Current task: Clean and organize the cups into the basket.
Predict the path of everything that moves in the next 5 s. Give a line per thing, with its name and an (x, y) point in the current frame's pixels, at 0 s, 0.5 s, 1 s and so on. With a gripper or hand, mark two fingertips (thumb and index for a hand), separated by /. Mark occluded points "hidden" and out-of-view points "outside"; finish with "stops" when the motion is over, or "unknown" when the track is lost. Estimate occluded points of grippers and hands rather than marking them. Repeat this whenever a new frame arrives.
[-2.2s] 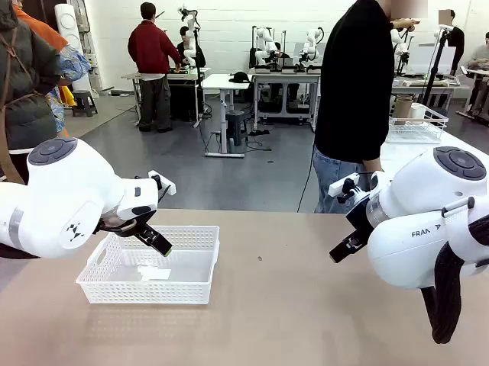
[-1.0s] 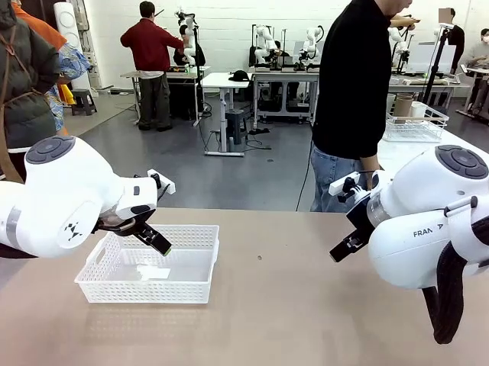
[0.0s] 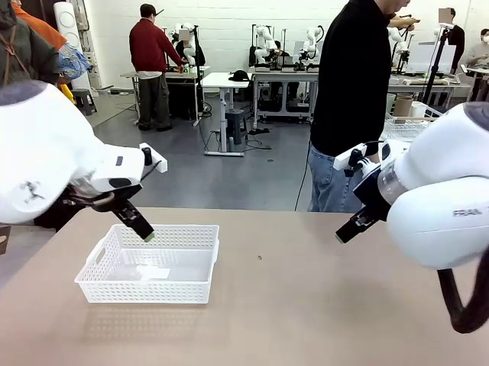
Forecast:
brown cup: (402, 109) (402, 109) (402, 109) (409, 94) (416, 79) hidden (415, 86) (409, 84) (404, 81) (407, 91) (427, 118)
blue cloth: hidden hidden hidden hidden (426, 90) (428, 99) (417, 118) (414, 117) (411, 116) (408, 122) (404, 130)
hand on the left: outside outside outside outside (410, 67)/(416, 72) (406, 72)/(414, 77) (407, 85)/(413, 91) (402, 80)/(408, 88) (396, 76)/(402, 85) (399, 79)/(406, 87) (410, 91)/(418, 95)
hand on the right: (378, 167)/(374, 178) (407, 108)/(413, 101) (403, 107)/(409, 101) (412, 88)/(420, 84) (421, 69)/(430, 68) (421, 67)/(434, 66) (439, 86)/(445, 94) (438, 79)/(444, 86) (437, 72)/(443, 79) (438, 77)/(446, 82) (450, 100)/(454, 108)
robot's left gripper: (150, 238)/(128, 216) (121, 245)/(105, 215) (124, 243)/(107, 216) (85, 180)/(81, 184) (29, 155)/(26, 177) outside outside stops
robot's right gripper: (367, 218)/(340, 237) (398, 223)/(374, 253) (396, 224)/(370, 247) (427, 218)/(419, 213) (462, 200)/(478, 175) outside outside outside stops

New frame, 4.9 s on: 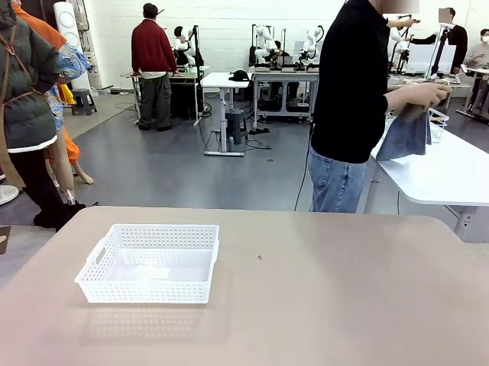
brown cup: (415, 104) (430, 179) (374, 263) (368, 265) stops
blue cloth: (405, 130) (404, 133) (405, 135) (403, 133) (396, 130) (377, 132) (377, 132) (382, 130) (397, 128) (403, 116) (414, 116)
hand on the left: (405, 86)/(413, 92) (419, 102)/(428, 102) (420, 106)/(428, 108) (417, 104)/(425, 105) (408, 96)/(416, 98) (387, 93)/(393, 98) (388, 91)/(395, 97) (393, 90)/(401, 95) (416, 88)/(423, 90) (422, 94)/(432, 93) outside
hand on the right: (439, 87)/(451, 90) (452, 156)/(435, 173) (397, 230)/(372, 245) (403, 240)/(351, 227) (424, 111)/(427, 121) (401, 96)/(404, 103) (403, 95)/(407, 101) (413, 95)/(416, 102) (422, 93)/(427, 97) (423, 97)/(431, 99) (426, 96)/(431, 93)
robot's left gripper: outside outside outside outside outside outside outside (37, 269)/outside (49, 266)/(9, 266) (48, 268)/(8, 269) (69, 274)/(26, 272)
robot's right gripper: outside outside outside outside outside outside (485, 298)/outside (445, 300)/(458, 313) (444, 300)/(457, 312) (444, 300)/(457, 312) (435, 265)/(448, 290)

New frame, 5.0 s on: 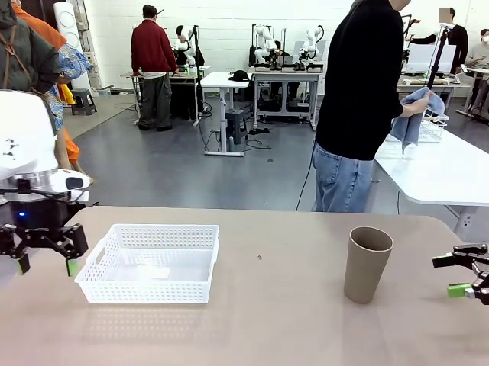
blue cloth: (414, 116) (413, 115) (422, 107) (423, 101) (424, 105) (425, 104) (426, 104) (425, 105) (424, 105) (423, 103) (422, 102)
hand on the left: outside outside (420, 73)/(426, 80) (412, 78)/(419, 84) (408, 86)/(415, 90) (407, 84)/(414, 89) (407, 83)/(413, 88) (406, 83)/(413, 88) stops
hand on the right: (426, 96)/(431, 93) (423, 96)/(426, 92) (426, 81)/(434, 90) (414, 79)/(431, 85) (409, 89)/(428, 95) (408, 90)/(427, 99) (408, 90)/(426, 100) (408, 89)/(425, 101) (407, 90)/(424, 102) stops
robot's left gripper: (69, 274)/(26, 272) (108, 261)/(63, 265) (112, 252)/(69, 256) (114, 255)/(71, 261) (104, 257)/(62, 260) (96, 263)/(55, 266) (100, 274)/(59, 276) (102, 276)/(62, 278) (102, 276)/(63, 278) (107, 272)/(69, 274) (109, 278)/(70, 279)
robot's right gripper: (435, 265)/(448, 290) (415, 276)/(435, 310) (413, 279)/(434, 314) (414, 278)/(435, 313) (410, 275)/(429, 308) (401, 269)/(415, 297) (383, 269)/(396, 295) (369, 264)/(381, 290) (369, 262)/(380, 288) (368, 262)/(379, 288) (359, 264)/(369, 289)

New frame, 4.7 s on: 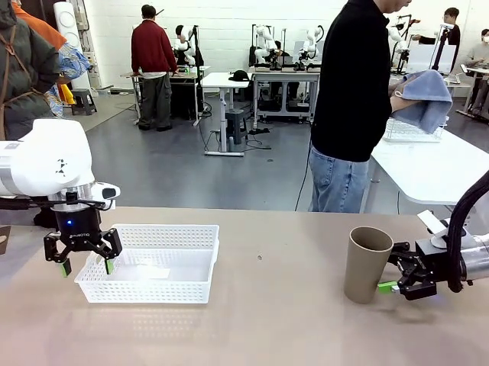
white perforated basket: (149, 264) (149, 264) (149, 264) (149, 264) (152, 262) (158, 258) (165, 255) (188, 254) (211, 254) (230, 254) (230, 254)
brown cup: (368, 265) (367, 265) (366, 264) (365, 264) (366, 262) (368, 258) (371, 254) (380, 224) (390, 195) (389, 168) (345, 151)
blue cloth: (423, 102) (421, 102) (420, 103) (420, 105) (420, 106) (420, 106) (421, 105) (420, 108) (420, 111) (419, 114) (415, 119)
hand on the right: (404, 89)/(423, 100) (404, 87)/(421, 100) (404, 86)/(419, 100) (404, 88)/(418, 93) (404, 88)/(418, 80) (404, 86)/(419, 78) (405, 84)/(420, 77) (407, 84)/(419, 81) (408, 84)/(418, 85) (410, 84)/(417, 88) outside
robot's left gripper: (108, 274)/(69, 276) (110, 279)/(71, 280) (110, 279)/(72, 280) (93, 291)/(84, 290) (89, 291)/(88, 291) (90, 290)/(87, 290) (104, 280)/(102, 280) (154, 276)/(152, 276) (173, 278)/(171, 278) stops
robot's right gripper: (367, 262)/(378, 287) (352, 265)/(362, 290) (346, 277)/(347, 280) (346, 273)/(350, 283) (346, 272)/(351, 285) (346, 272)/(351, 284) (349, 258)/(358, 282) (361, 208)/(371, 234) (369, 182)/(376, 205) (367, 181)/(375, 205) (356, 167)/(364, 193)

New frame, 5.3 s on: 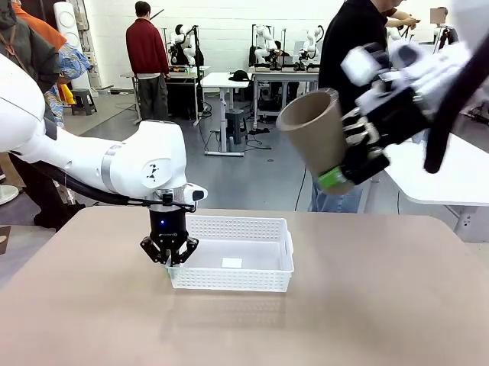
brown cup: (318, 142) (310, 211) (305, 224) (285, 221) (272, 221) (259, 220) (258, 226) (252, 239) (254, 241) (256, 248) (256, 257)
robot's right gripper: (316, 159)/(322, 183) (328, 231)/(331, 252) (314, 227)/(320, 248) (289, 223)/(293, 243) (263, 222)/(268, 242) (270, 223)/(274, 243) (269, 231)/(272, 250) (263, 245)/(264, 261) (264, 245)/(265, 260) (266, 254)/(267, 268) (266, 261)/(267, 275)

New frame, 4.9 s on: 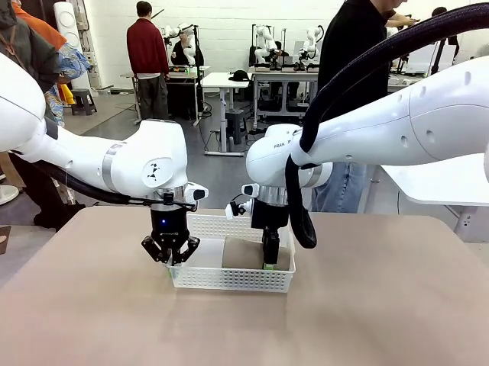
green cup: hidden hidden hidden hidden (403, 111) (413, 158) (361, 212) (354, 233) (350, 246) stops
blue cloth: hidden hidden (409, 126) (407, 126) (412, 122) (410, 130) (414, 134) (412, 132) (411, 127) (396, 117) (392, 114)
hand on the left: outside outside outside outside (409, 94)/(416, 101) (424, 112)/(417, 113) (424, 116)/(417, 115) (421, 114)/(415, 113) (418, 108)/(411, 110) (400, 96)/(403, 101) (392, 91)/(397, 96)
hand on the right: outside outside outside outside (420, 97)/(429, 104) (429, 149)/(420, 165) (380, 182)/(351, 203) (385, 184)/(356, 198) (413, 169)/(404, 178) (406, 99)/(410, 111) (402, 93)/(411, 104)
robot's right gripper: (266, 262)/(267, 274) (267, 259)/(269, 273) (266, 235)/(267, 250) (309, 164)/(316, 180) (358, 184)/(372, 201) (395, 182)/(403, 195) (408, 181)/(414, 195) (406, 182)/(413, 197) (406, 182)/(413, 196) (406, 182)/(413, 196) (404, 193)/(413, 208)

